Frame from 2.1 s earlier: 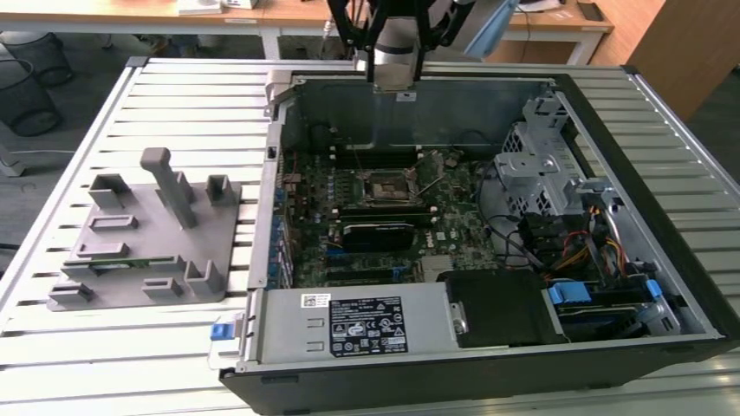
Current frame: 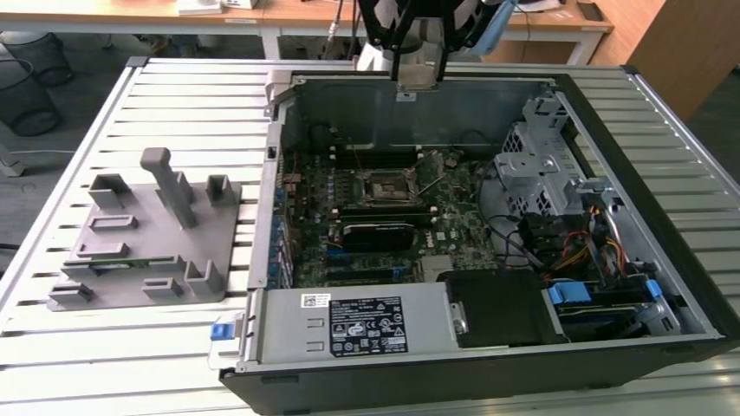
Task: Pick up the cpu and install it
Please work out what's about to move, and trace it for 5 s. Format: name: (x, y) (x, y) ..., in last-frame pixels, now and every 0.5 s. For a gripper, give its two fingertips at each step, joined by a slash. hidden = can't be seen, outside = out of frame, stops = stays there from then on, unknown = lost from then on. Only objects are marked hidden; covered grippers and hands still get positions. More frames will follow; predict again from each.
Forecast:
gripper: (433, 85)/(395, 85) (433, 86)/(396, 84) (434, 88)/(396, 85) (434, 89)/(396, 85) (434, 91)/(396, 85) (434, 93)/(397, 85) (433, 95)/(398, 85) stops

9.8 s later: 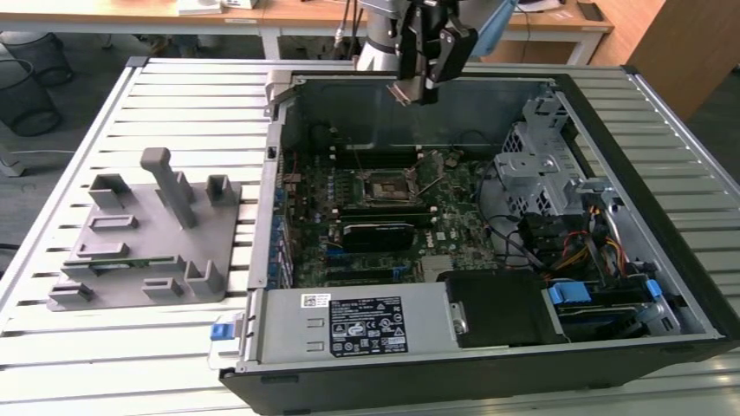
silver CPU chip: (412, 90) (412, 91) (412, 92) (411, 94) (410, 97) (410, 101) (409, 105) (409, 110) (408, 115) (407, 120) (407, 122)
gripper: (424, 109)/(406, 89) (423, 110)/(407, 90) (421, 112)/(408, 91) (420, 113)/(410, 91) (417, 117)/(410, 95) (415, 121)/(410, 100) (415, 125)/(408, 103) (414, 130)/(407, 109) (413, 136)/(406, 114) stops

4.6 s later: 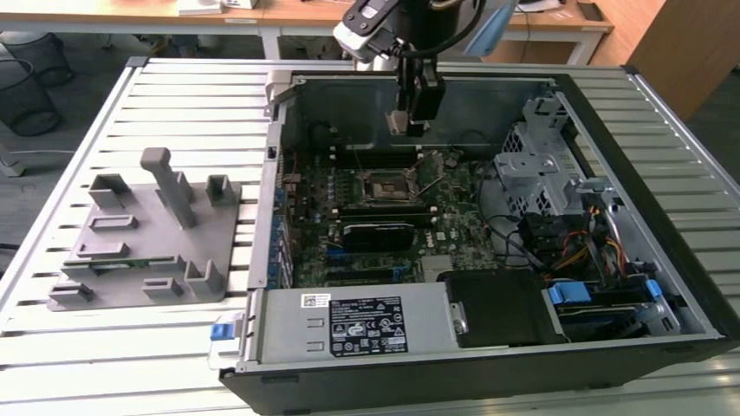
silver CPU chip: (407, 121) (406, 122) (405, 124) (404, 127) (402, 132) (400, 136) (399, 141) (398, 145) (396, 149) (395, 153) (394, 157)
gripper: (412, 141)/(405, 120) (411, 141)/(404, 118) (409, 145)/(404, 123) (407, 148)/(401, 126) (405, 152)/(400, 131) (404, 157)/(399, 136) (403, 161)/(398, 140) (402, 164)/(397, 143) (401, 169)/(396, 147) (399, 174)/(394, 152) (396, 178)/(392, 156)

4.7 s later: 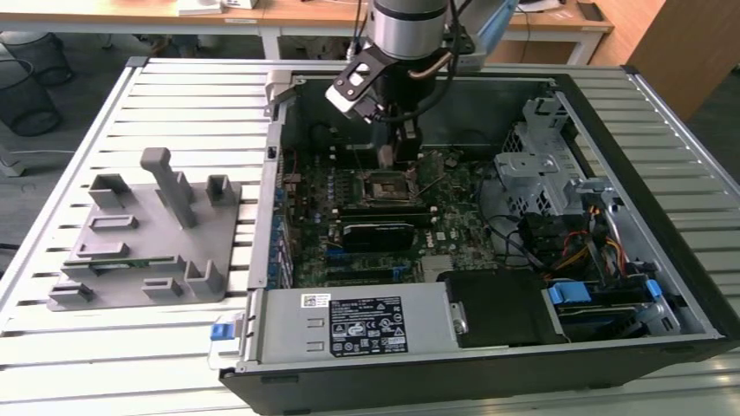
silver CPU chip: (394, 155) (394, 158) (393, 163) (392, 167) (391, 169) (391, 172) (391, 174) (390, 176) (389, 178) stops
gripper: (398, 175)/(393, 154) (396, 180)/(391, 158) (395, 184)/(390, 162) (394, 187)/(390, 166) (394, 189)/(390, 168) (393, 191)/(389, 170) (392, 193)/(389, 172) (391, 195)/(388, 174) stops

